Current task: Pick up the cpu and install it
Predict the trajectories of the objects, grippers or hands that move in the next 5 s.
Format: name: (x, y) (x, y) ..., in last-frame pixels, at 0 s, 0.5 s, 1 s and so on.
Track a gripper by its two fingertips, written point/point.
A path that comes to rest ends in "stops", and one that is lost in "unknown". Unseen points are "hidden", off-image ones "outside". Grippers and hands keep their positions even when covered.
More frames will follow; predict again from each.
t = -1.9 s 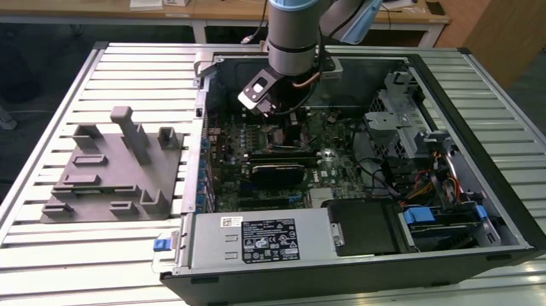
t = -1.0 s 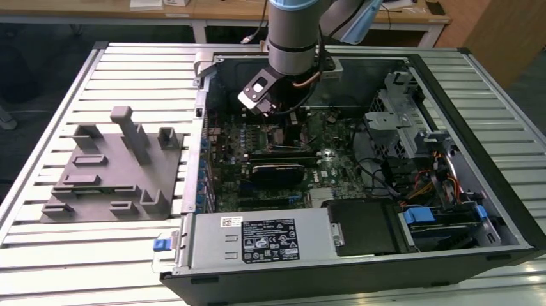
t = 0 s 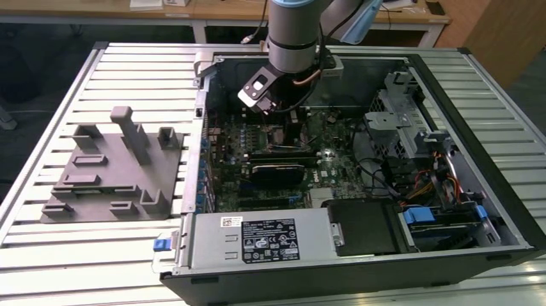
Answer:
gripper: (287, 146)/(284, 128) (287, 146)/(284, 128) (287, 142)/(285, 133) (286, 139)/(285, 136) (286, 138)/(286, 137) (286, 138)/(285, 138) (285, 139)/(285, 139) (285, 139)/(285, 139) (286, 136)/(286, 136) (287, 131)/(287, 131) (288, 127)/(287, 127)

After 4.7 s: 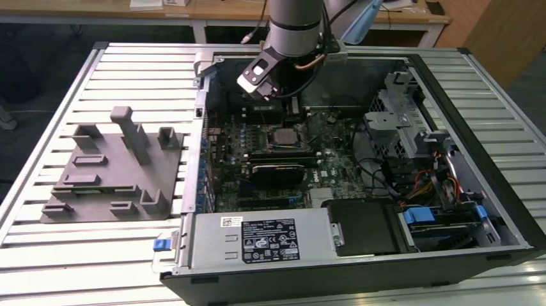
gripper: (287, 129)/(287, 129) (288, 125)/(288, 125) (288, 122)/(288, 122) (288, 122)/(288, 122) (288, 122)/(288, 122) (289, 122)/(288, 121) (289, 119)/(289, 119) (289, 115)/(289, 115) (290, 111)/(290, 111) stops

